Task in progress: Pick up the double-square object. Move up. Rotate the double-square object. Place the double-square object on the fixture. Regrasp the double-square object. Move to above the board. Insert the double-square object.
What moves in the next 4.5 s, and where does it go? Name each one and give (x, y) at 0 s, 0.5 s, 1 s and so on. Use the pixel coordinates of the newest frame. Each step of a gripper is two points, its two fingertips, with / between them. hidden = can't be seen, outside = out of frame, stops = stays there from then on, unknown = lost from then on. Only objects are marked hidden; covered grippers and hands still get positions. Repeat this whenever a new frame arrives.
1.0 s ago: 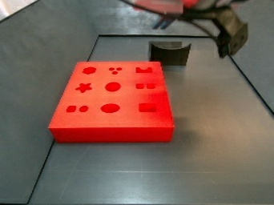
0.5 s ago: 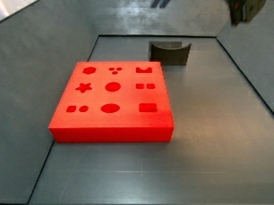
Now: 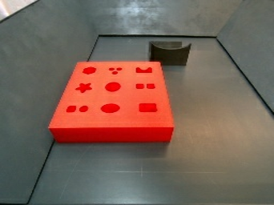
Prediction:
blue double-square peg: hidden hidden (129, 3) (130, 5) (137, 9) (156, 20) (158, 36) (149, 49) (145, 58) (147, 65)
gripper: outside outside outside outside outside outside (170, 37)/(150, 35) (161, 41)/(142, 42) (155, 50)/(136, 51) (162, 62)/(145, 63)

